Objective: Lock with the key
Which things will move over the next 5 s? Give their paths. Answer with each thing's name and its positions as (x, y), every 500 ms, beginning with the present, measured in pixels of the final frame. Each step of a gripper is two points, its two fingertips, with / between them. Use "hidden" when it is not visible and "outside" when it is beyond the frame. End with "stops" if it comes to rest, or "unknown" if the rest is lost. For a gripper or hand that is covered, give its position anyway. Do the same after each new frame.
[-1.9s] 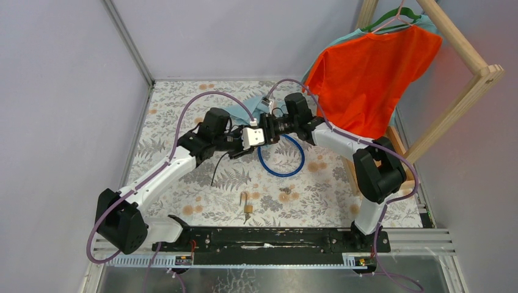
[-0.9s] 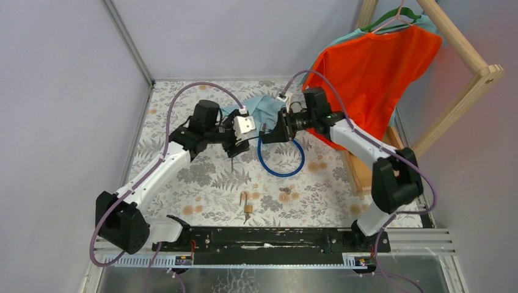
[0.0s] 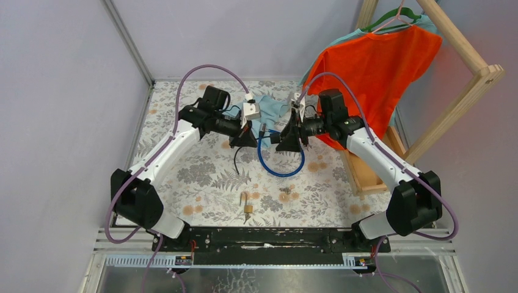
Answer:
black cable lock: (254, 143) (256, 146) (257, 150) (259, 147) (267, 140) (270, 139) (270, 137) (274, 118) (277, 106) stops
robot's left gripper: (257, 144)/(257, 144) (261, 147)/(261, 147) (264, 151)/(264, 151) (263, 151)/(263, 152) (240, 134)/(244, 146) (244, 148)/(244, 153) (246, 153)/(246, 153) (266, 118)/(266, 118) (272, 105)/(272, 105) stops
robot's right gripper: (276, 148)/(277, 139) (280, 151)/(282, 133) (278, 155)/(278, 144) (279, 151)/(279, 148) (291, 143)/(291, 139) (291, 143)/(291, 140) (290, 143)/(290, 139) (284, 128)/(285, 125) stops

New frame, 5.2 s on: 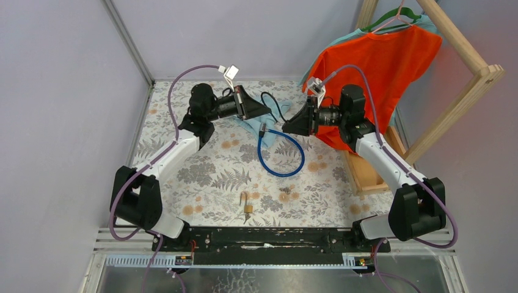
robot's left gripper: (271, 108)/(271, 108) (274, 110)/(274, 110) (275, 109)/(275, 109) (275, 111)/(275, 111) (274, 110)/(274, 110) (277, 114)/(277, 114) (277, 115)/(277, 115) (278, 116)/(278, 116) (278, 116)/(278, 116) (283, 123)/(284, 123) (282, 122)/(282, 122)

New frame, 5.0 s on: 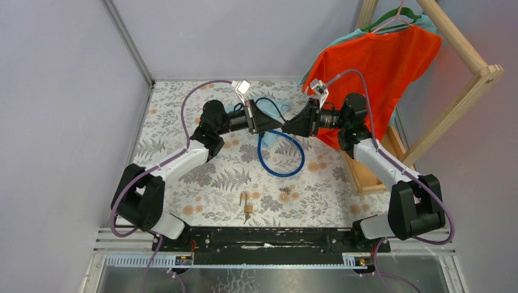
black cable lock: (274, 114) (270, 114) (265, 114) (265, 115) (265, 117) (265, 117) (265, 117) (264, 117) (261, 117) stops
robot's left gripper: (282, 123)/(282, 123) (273, 118)/(273, 118) (272, 120)/(272, 120) (272, 120)/(272, 120) (271, 122)/(273, 119) (274, 126)/(277, 122) (277, 125)/(279, 123) (277, 124)/(279, 123) (272, 123)/(273, 123) (271, 126)/(271, 128) (270, 127)/(270, 129)
robot's right gripper: (282, 129)/(283, 126) (282, 132)/(288, 117) (276, 136)/(284, 121) (276, 135)/(280, 125) (276, 134)/(280, 126) (275, 135)/(279, 127) (276, 136)/(280, 128) (276, 135)/(280, 128) (279, 139)/(284, 128) (277, 138)/(277, 132) (274, 141)/(273, 138)

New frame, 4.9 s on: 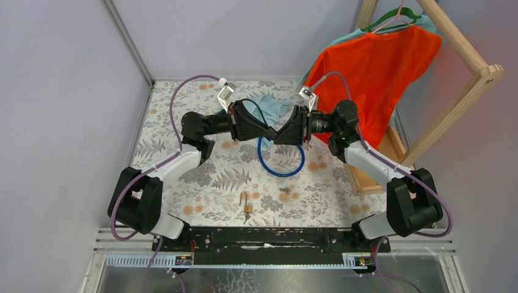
robot's left gripper: (270, 127)/(270, 129) (271, 125)/(271, 126) (269, 126)/(271, 125) (268, 127)/(269, 126) (264, 127)/(265, 125) (264, 127)/(266, 126) (264, 128)/(266, 126) (264, 127)/(266, 126) (263, 128)/(264, 126) stops
robot's right gripper: (274, 141)/(273, 137) (273, 139)/(273, 139) (276, 136)/(276, 136) (276, 138)/(278, 135) (274, 134)/(279, 127) (272, 136)/(276, 131) (270, 138)/(273, 135) stops

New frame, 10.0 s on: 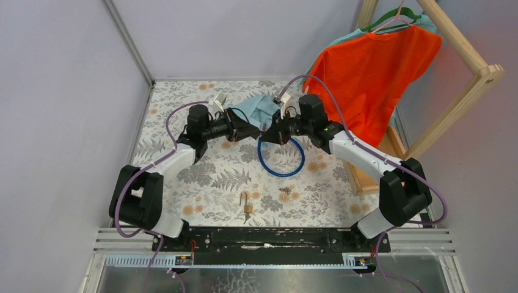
black cable lock: (244, 124) (237, 120) (226, 115) (229, 116) (238, 121) (243, 123) (243, 123) (245, 122) stops
robot's left gripper: (255, 128)/(256, 126) (255, 128)/(256, 126) (233, 115)/(235, 113) (245, 120)/(246, 118) (255, 127)/(255, 124) (256, 128)/(257, 125) (257, 127)/(258, 125) (258, 126)/(259, 124) (257, 128)/(258, 126) stops
robot's right gripper: (262, 138)/(262, 138) (263, 138)/(263, 138) (279, 153)/(279, 153) (272, 142)/(278, 135) (261, 142)/(269, 131) (258, 140)/(263, 133) (259, 138)/(260, 136) (261, 138)/(262, 136) (260, 141)/(261, 140) stops

